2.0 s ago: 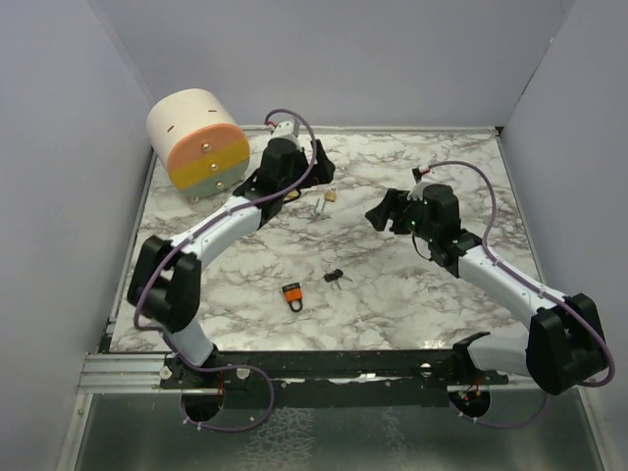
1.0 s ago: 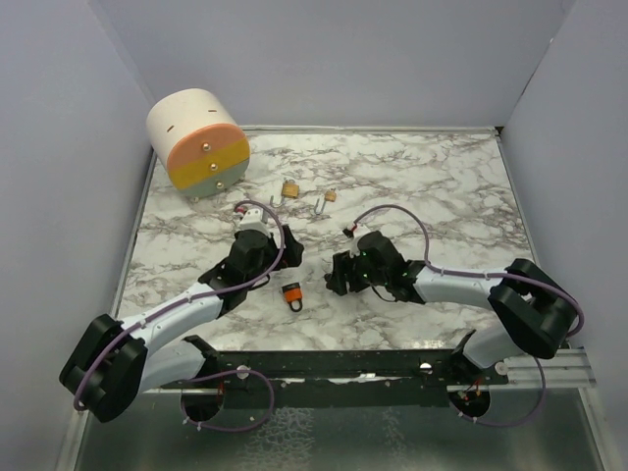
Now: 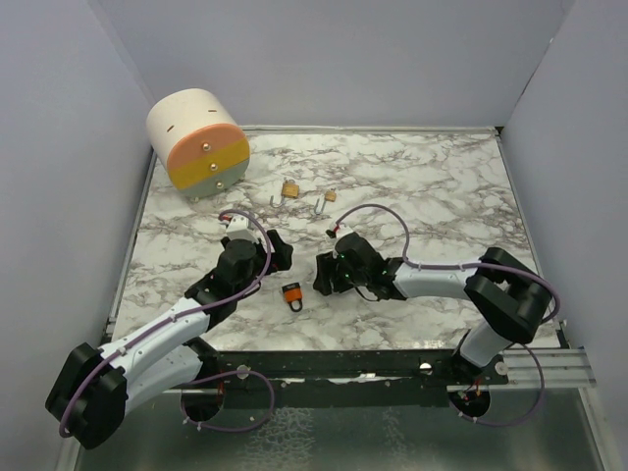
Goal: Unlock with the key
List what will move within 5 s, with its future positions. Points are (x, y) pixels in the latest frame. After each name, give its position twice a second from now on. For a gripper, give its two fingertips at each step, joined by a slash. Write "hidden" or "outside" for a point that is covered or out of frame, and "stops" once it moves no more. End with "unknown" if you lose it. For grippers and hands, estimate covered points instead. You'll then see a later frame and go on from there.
bunch of black-headed keys: hidden hidden (339, 271) (339, 271) (340, 271) (340, 270) (339, 269) (339, 266) (340, 261) (343, 254) (350, 240)
robot's left gripper: (260, 250)/(291, 247) (258, 251)/(289, 248) (257, 251)/(288, 247) (260, 255)/(291, 251) (261, 253)/(292, 250) (261, 253)/(292, 250) (266, 254)/(296, 252) (282, 255)/(310, 258) (301, 252)/(325, 259) (308, 256)/(329, 264) (311, 247)/(335, 259)
robot's right gripper: (314, 285)/(331, 278) (311, 275)/(329, 270) (311, 270)/(328, 264) (314, 251)/(330, 244) (326, 258)/(339, 252) (332, 256)/(339, 253) (333, 255)/(334, 255) (337, 246)/(338, 246) (340, 245)/(341, 245) (342, 245)/(343, 245) (348, 225)/(349, 225)

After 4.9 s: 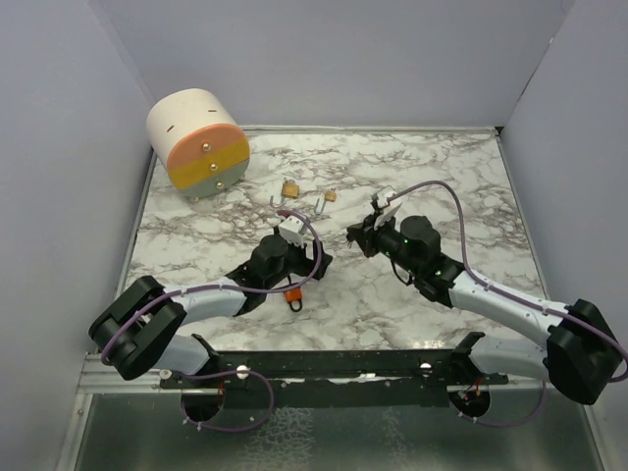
bunch of black-headed keys: (351, 238) (345, 244) (339, 250) (338, 259) (339, 264) (339, 264) (339, 264) (340, 264) (341, 265) (343, 247) (348, 243)
robot's left gripper: (307, 246)/(332, 257) (323, 244)/(343, 261) (309, 241)/(332, 255) (283, 241)/(308, 250) (283, 247)/(308, 255) (283, 245)/(308, 254) (283, 246)/(308, 255) (283, 247)/(308, 256) (283, 249)/(308, 258) (303, 247)/(325, 260) (329, 246)/(346, 260)
robot's right gripper: (348, 227)/(349, 227) (345, 230)/(346, 230) (340, 238)/(341, 237) (332, 254)/(341, 248) (340, 251)/(351, 245) (333, 255)/(343, 250) (332, 256)/(340, 252) (334, 254)/(336, 253) (337, 252)/(337, 252) (342, 235)/(343, 234) (348, 230)/(349, 230)

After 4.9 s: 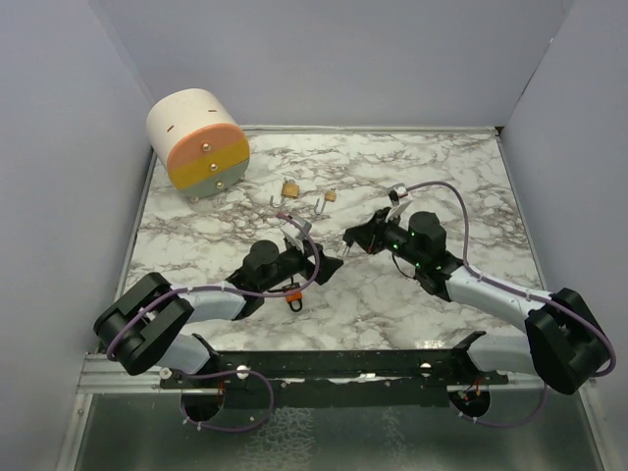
bunch of black-headed keys: (347, 243) (348, 242) (353, 241) (358, 244) stops
robot's left gripper: (324, 247)/(343, 261) (334, 244)/(350, 258) (317, 241)/(335, 252) (282, 269)/(303, 268) (276, 291)/(302, 288) (284, 290)/(310, 288) (296, 285)/(323, 287) (289, 294)/(316, 298) (292, 292)/(316, 298) (294, 293)/(310, 297) (301, 287)/(316, 293)

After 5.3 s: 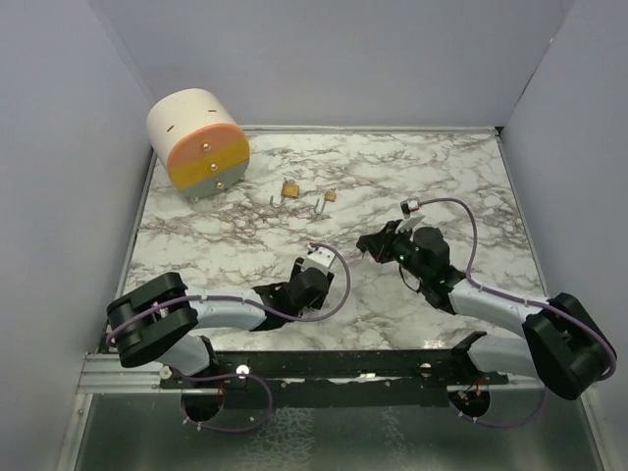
robot's left gripper: (309, 279)/(323, 287) (325, 269)/(338, 280) (331, 263)/(343, 275) (331, 260)/(342, 273) (333, 257)/(345, 270) (334, 256)/(346, 268) (338, 252)/(350, 264) (341, 248)/(354, 260) stops
robot's right gripper: (362, 236)/(363, 236) (367, 234)/(367, 234) (373, 229)/(374, 228) (371, 231)/(372, 231) (371, 230)/(372, 229) (373, 231)/(374, 231) (370, 230)/(371, 229) (366, 233)/(367, 232) stops

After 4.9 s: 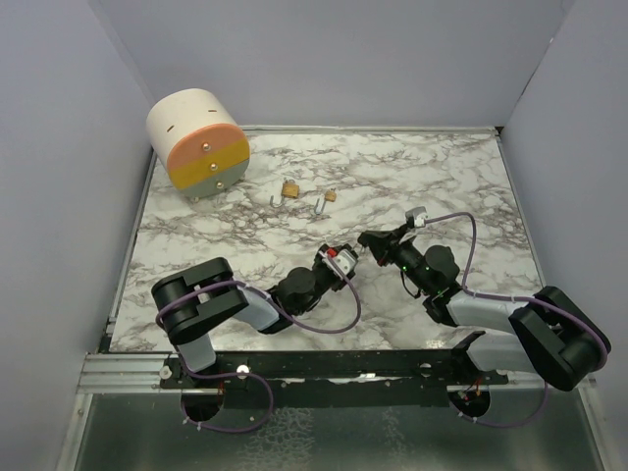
bunch of black-headed keys: (362, 243) (365, 239) (364, 237) (362, 234) (360, 231) (357, 230) (351, 232) (349, 233) (347, 232) (347, 231) hidden
robot's left gripper: (344, 247)/(356, 259) (348, 239)/(361, 250) (345, 240)/(357, 252) (345, 229)/(358, 241) (345, 228)/(357, 240) (345, 229)/(358, 241) (337, 237)/(350, 247) (339, 235)/(352, 246) (338, 236)/(351, 248) (337, 238)/(350, 249) (336, 231)/(350, 242)
robot's right gripper: (363, 232)/(363, 231) (364, 229)/(365, 228) (360, 229)/(361, 229) (358, 224)/(359, 224) (358, 224)/(359, 223) (357, 226)/(359, 225) (351, 224)/(357, 220) (343, 225)/(350, 222) (344, 225)/(345, 224) (342, 225)/(343, 225) (342, 219)/(342, 219)

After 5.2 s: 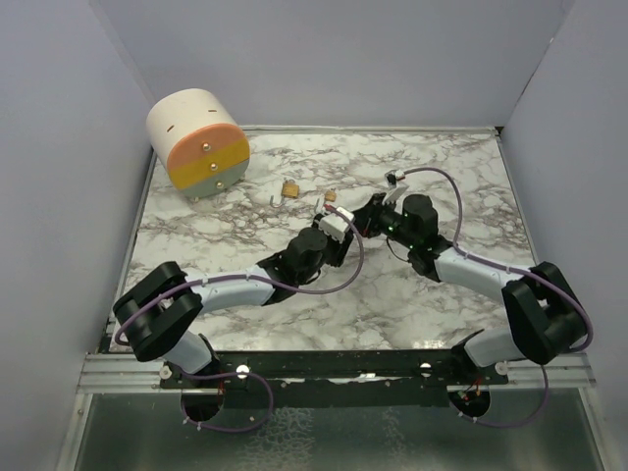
robot's left gripper: (336, 230)/(350, 240) (329, 232)/(344, 239) (330, 233)/(345, 240) (321, 227)/(336, 231) (341, 206)/(357, 208) (352, 206)/(368, 206) (356, 204)/(371, 204) (327, 209)/(343, 210) (330, 208)/(345, 210) (309, 224)/(323, 227) (294, 232)/(309, 234)
robot's right gripper: (342, 217)/(343, 217) (337, 219)/(337, 219) (337, 221)/(342, 222) (369, 208)/(380, 210) (370, 228)/(382, 229) (362, 232)/(372, 234) (353, 230)/(362, 233) (367, 222)/(378, 224) (389, 207)/(401, 209) (394, 207)/(407, 209) (394, 207)/(407, 210)

